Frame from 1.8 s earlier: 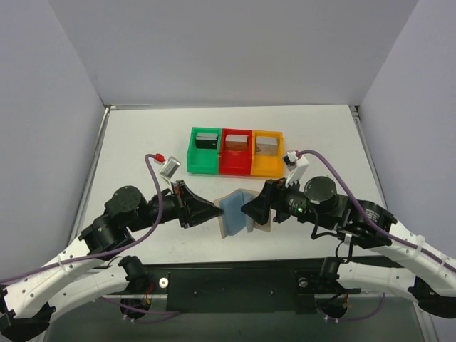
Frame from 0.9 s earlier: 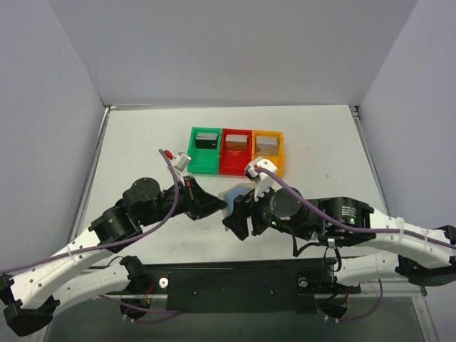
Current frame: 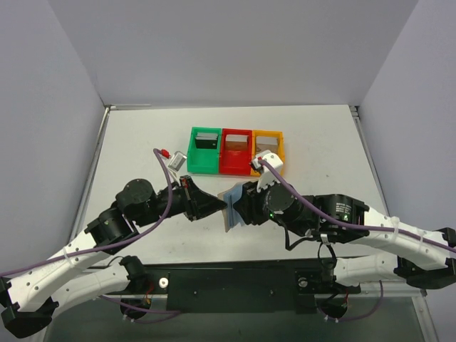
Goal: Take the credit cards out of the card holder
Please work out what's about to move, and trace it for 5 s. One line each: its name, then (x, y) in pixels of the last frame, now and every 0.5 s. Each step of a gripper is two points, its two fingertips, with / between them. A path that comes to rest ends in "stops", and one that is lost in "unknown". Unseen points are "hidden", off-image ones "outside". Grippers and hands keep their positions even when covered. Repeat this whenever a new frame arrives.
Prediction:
beige card holder with blue sleeves: (243, 204) (242, 205) (242, 206) (243, 208) (246, 211) (248, 216) (249, 222) (247, 222) (243, 222) (239, 223) (235, 222)
silver credit card: hidden (237, 208) (237, 208) (238, 212) (241, 216) (243, 221) (244, 227) (241, 224) (237, 224) (234, 224) (230, 223)
robot's left gripper: (226, 202)/(226, 203) (223, 204)/(223, 204) (224, 206)/(224, 206) (226, 210)/(226, 210) (226, 213)/(226, 214) (226, 217)/(225, 218) (227, 223)/(227, 223) (226, 218)/(226, 218) (219, 219)/(219, 219) stops
robot's right gripper: (236, 204)/(243, 200) (259, 197)/(268, 194) (242, 214)/(254, 204) (237, 213)/(248, 205) (249, 209)/(262, 200) (258, 206)/(276, 195) (256, 213)/(264, 207) (256, 212)/(258, 211) (249, 216)/(251, 215) (245, 216)/(247, 216) (247, 218)/(250, 218)

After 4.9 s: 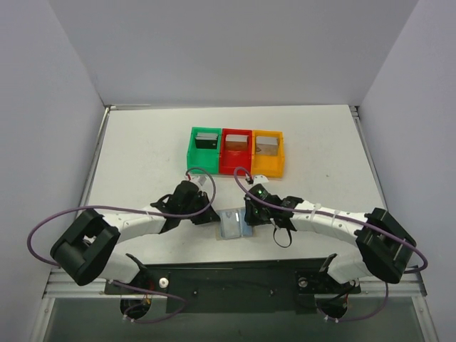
silver credit card: (231, 224) (227, 220) stops
robot's left gripper: (218, 218)/(218, 218) (208, 216)/(213, 216) (201, 209)/(206, 208) (217, 221)/(221, 220) (215, 226)/(218, 225) (207, 215)/(210, 214) (202, 220)/(205, 218) (207, 225)/(211, 224) (206, 214)/(209, 213) (211, 220)/(214, 219) (210, 225)/(212, 224)
robot's right gripper: (246, 219)/(250, 218) (249, 222)/(260, 220) (246, 210)/(258, 208) (240, 201)/(246, 200) (244, 215)/(250, 214) (245, 211)/(254, 210) (243, 218)/(255, 216) (236, 220)/(249, 219) (232, 216)/(243, 216) (224, 216)/(233, 217) (225, 216)/(234, 218)

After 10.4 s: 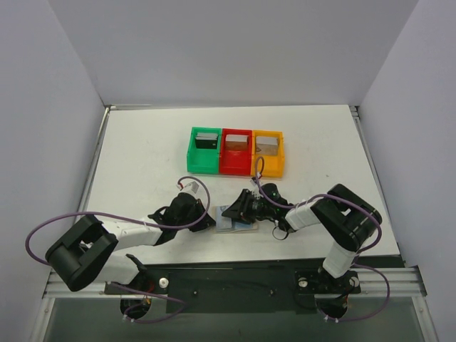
robot's right gripper: (223, 214)/(226, 217) (224, 215)/(228, 217) (226, 215)/(230, 217) (229, 216)/(232, 218) (230, 216)/(233, 218) (230, 216)/(233, 218) (230, 216)/(233, 219) (231, 215)/(234, 217) (233, 216)/(235, 217) stops

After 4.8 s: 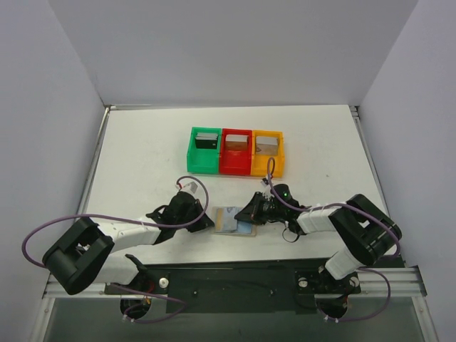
silver credit card: (230, 219) (234, 220) (239, 221) (242, 216) (243, 210) (242, 217) (240, 225) (240, 225) (239, 219) stops
robot's left gripper: (212, 223)/(212, 223) (211, 222)/(211, 222) (210, 221)/(210, 221) (210, 218)/(210, 218) (209, 203)/(214, 202) (224, 203)/(226, 204) (231, 218)/(231, 221) (234, 223)/(234, 223) (233, 214)/(233, 214) stops
robot's right gripper: (235, 216)/(236, 217) (239, 218)/(240, 219) (244, 221)/(245, 221) (249, 222)/(250, 222) (249, 209)/(250, 209) (250, 218)/(251, 217) (245, 224)/(246, 224) (244, 225)/(245, 225) (241, 217)/(245, 214) (239, 210)/(240, 210) (237, 212)/(238, 211)

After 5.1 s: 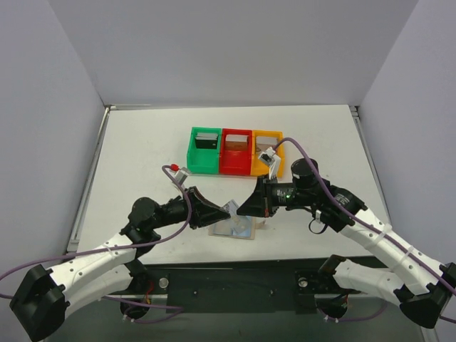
silver credit card: (237, 217) (247, 202) (258, 189) (262, 186) (266, 170) (269, 156) (268, 150) (267, 146) (267, 146) hidden hidden
robot's left gripper: (230, 213)/(230, 213) (229, 207)/(231, 212) (210, 196)/(214, 201) (210, 197)/(214, 204) (210, 200)/(212, 207) (210, 204)/(212, 209) (211, 207)/(213, 211) (212, 209)/(214, 212) stops
robot's right gripper: (237, 212)/(238, 211) (241, 213)/(242, 212) (259, 185)/(261, 184) (263, 193)/(264, 191) (266, 164)/(267, 162) (273, 156)/(274, 155) (267, 149)/(267, 148) (268, 143)/(269, 141) (267, 146)/(267, 145) (265, 154)/(265, 152) (263, 152)/(263, 151)

